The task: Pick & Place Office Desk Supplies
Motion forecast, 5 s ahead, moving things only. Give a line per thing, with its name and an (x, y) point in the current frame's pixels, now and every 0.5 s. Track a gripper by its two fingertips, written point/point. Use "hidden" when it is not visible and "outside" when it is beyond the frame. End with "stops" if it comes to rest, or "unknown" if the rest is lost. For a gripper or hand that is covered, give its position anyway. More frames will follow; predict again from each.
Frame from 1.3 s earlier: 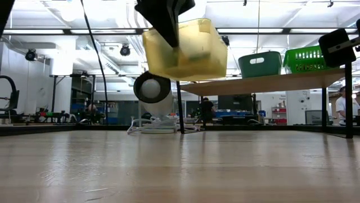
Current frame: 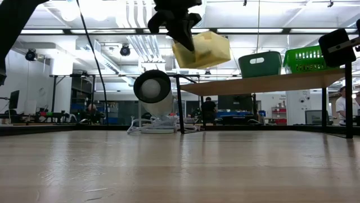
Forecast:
translucent yellow plastic bin: (202, 50) (208, 54) (207, 64) (207, 67) (208, 69) (208, 70) stops
robot's left gripper: (191, 49)/(191, 49) (204, 55)/(204, 55) (201, 65)/(201, 65) (198, 70)/(198, 70) (200, 68)/(198, 70) (202, 65)/(200, 67) (204, 59)/(202, 61) (203, 48)/(199, 51) (197, 8)/(194, 7) outside outside

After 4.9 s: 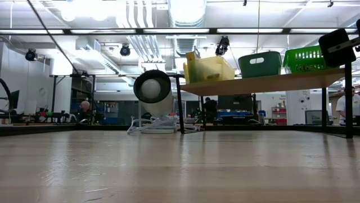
robot's left gripper: outside outside (65, 10)/(65, 10) (66, 24)/(65, 24) (66, 34)/(65, 35) stops

